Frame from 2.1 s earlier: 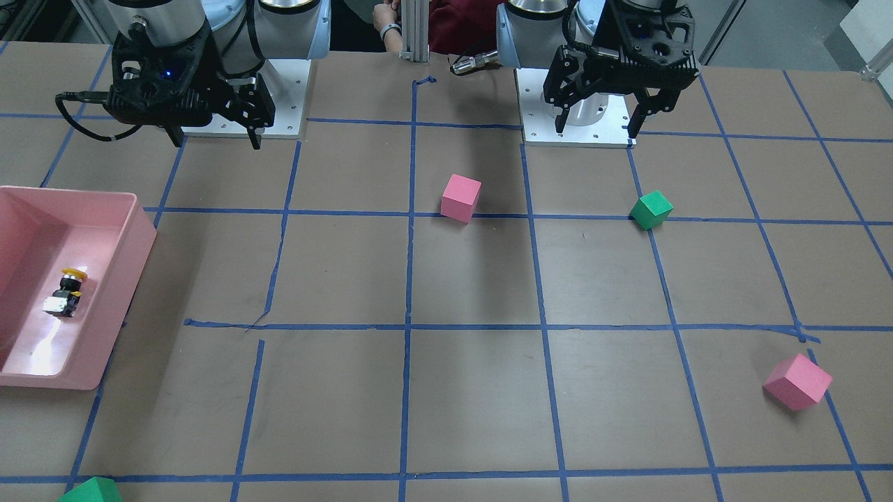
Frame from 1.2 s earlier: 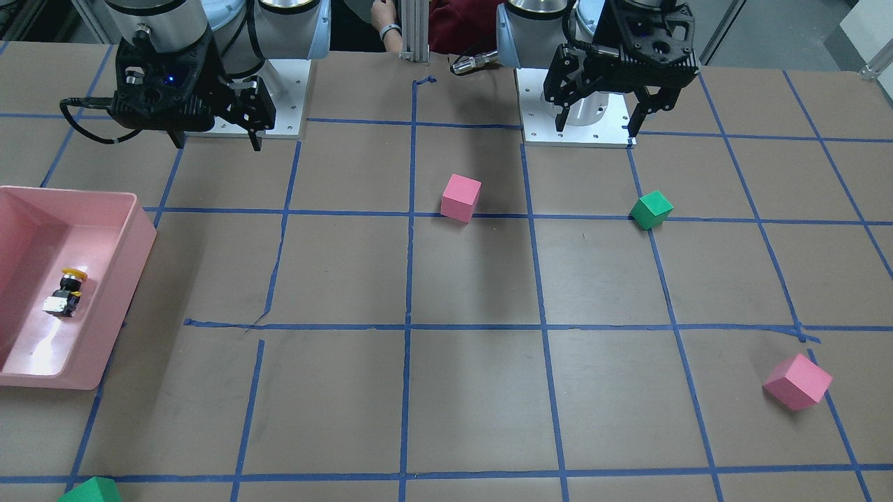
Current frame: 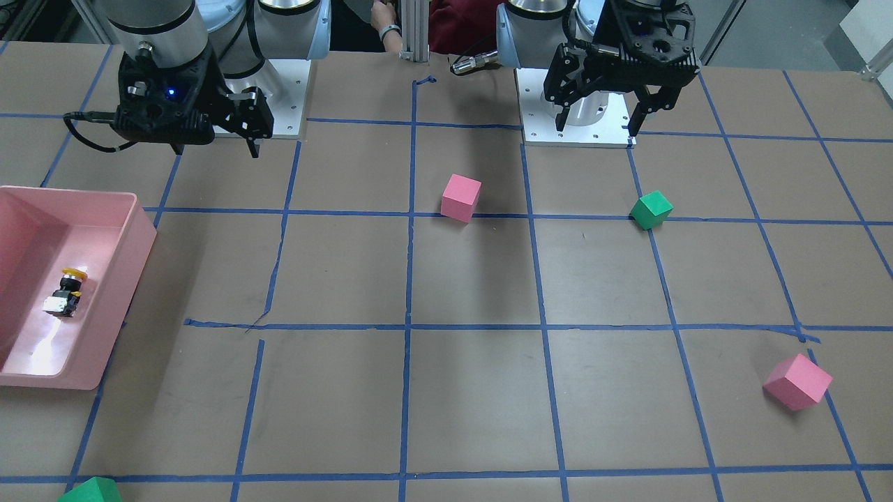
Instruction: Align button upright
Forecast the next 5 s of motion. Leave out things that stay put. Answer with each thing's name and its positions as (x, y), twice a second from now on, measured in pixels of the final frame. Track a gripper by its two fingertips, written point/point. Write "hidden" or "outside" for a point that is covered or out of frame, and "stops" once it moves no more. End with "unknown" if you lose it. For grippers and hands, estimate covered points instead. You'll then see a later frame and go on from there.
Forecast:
yellow-capped black push button: (64, 293) (64, 293) (64, 293) (64, 293) (64, 293) (64, 293) (64, 293) (64, 293) (43, 286) (18, 278) (63, 284)
robot's right gripper: (241, 156)/(169, 150) (149, 193)/(73, 178) (72, 228)/outside (50, 255)/outside (55, 274)/outside (68, 283)/(10, 278) (76, 287)/(21, 282) (80, 292)/(28, 287) (61, 283)/(38, 280) (36, 260)/(15, 257) (10, 248)/outside

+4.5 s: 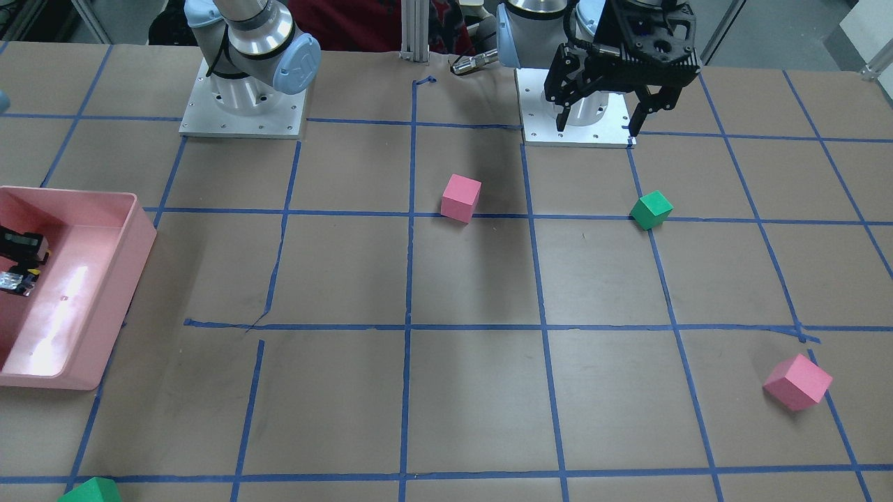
yellow-capped black push button: (17, 278) (66, 284) (115, 291) (204, 305) (302, 320) (342, 329) (373, 336) (390, 343) (406, 351) (412, 353) (415, 354)
robot's right gripper: (34, 259)/(12, 256) (11, 247)/outside (111, 264)/(86, 266) (239, 283)/(216, 284) (321, 298)/(300, 298) (362, 305)/(343, 306) (388, 319)/(369, 320) (405, 327)/(386, 329) (416, 334)/(398, 335) (422, 341)/(403, 343) (424, 341)/(406, 343)

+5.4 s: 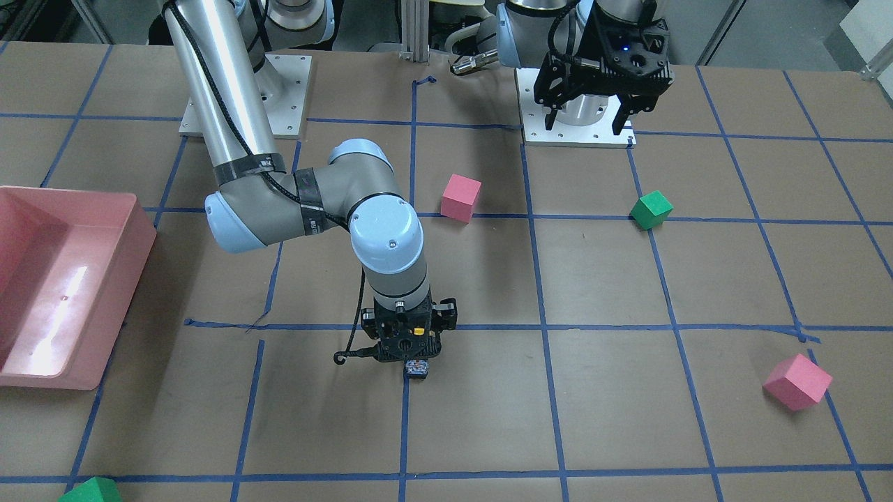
robot's left gripper: (615, 126)/(551, 124) (611, 127)/(548, 125) (578, 158)/(518, 155) (525, 207)/(469, 205) (513, 246)/(456, 242) (497, 290)/(442, 285) (472, 330)/(420, 325) (454, 338)/(404, 332) (444, 336)/(399, 330) (429, 336)/(407, 333) (423, 343)/(400, 342)
robot's right gripper: (431, 337)/(395, 341) (392, 292)/(333, 296) (298, 242)/(230, 247) (272, 190)/(200, 192) (249, 186)/(172, 185) (242, 187)/(165, 185) (248, 184)/(172, 183) (258, 184)/(182, 184) stops

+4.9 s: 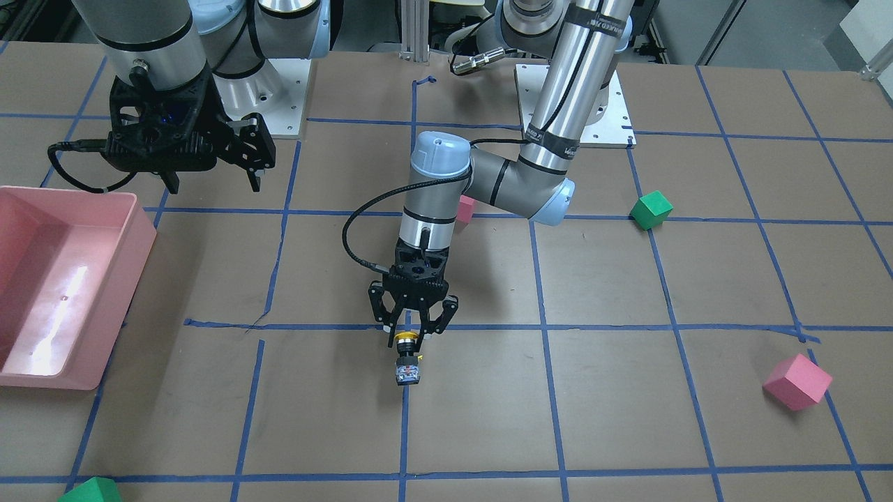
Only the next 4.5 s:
yellow-capped black push button: (407, 358) (404, 326) stops
robot's left gripper: (424, 344)/(400, 342) (418, 309)/(394, 314) (404, 292)/(385, 301) (407, 299)/(389, 310) (423, 301)/(384, 322) (461, 273)/(410, 293) (549, 198)/(487, 197) (632, 160)/(565, 155) (650, 163)/(579, 148) (652, 160)/(580, 146)

